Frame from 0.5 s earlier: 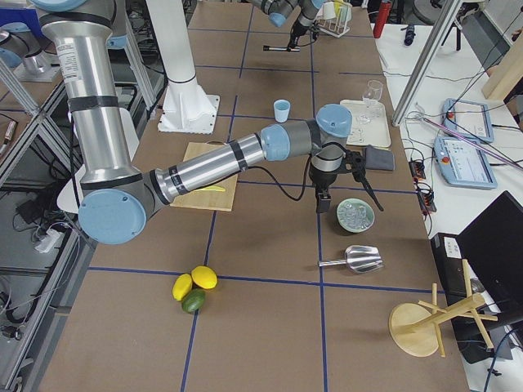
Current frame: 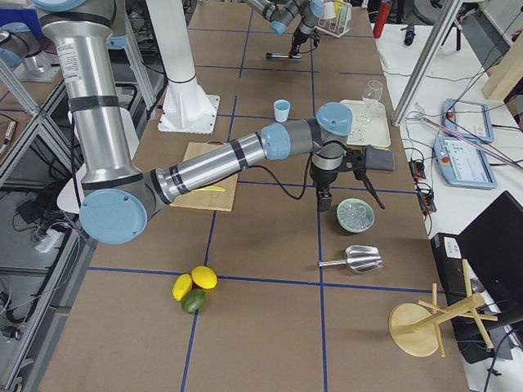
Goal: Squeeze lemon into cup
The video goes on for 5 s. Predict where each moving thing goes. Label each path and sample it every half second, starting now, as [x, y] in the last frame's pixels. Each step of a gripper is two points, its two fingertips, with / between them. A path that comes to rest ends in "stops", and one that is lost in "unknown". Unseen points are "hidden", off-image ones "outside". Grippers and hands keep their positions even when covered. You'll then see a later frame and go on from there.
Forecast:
robot's left gripper: [289, 55]/[288, 58] [289, 52]/[288, 59] [298, 41]/[297, 50] [314, 14]/[311, 22] outside outside outside outside outside stops
robot's right gripper: [316, 186]/[320, 210] [316, 186]/[320, 210] [316, 187]/[320, 210] [313, 192]/[317, 216] [308, 210]/[310, 236] [303, 229]/[303, 257] [293, 240]/[293, 269] stops

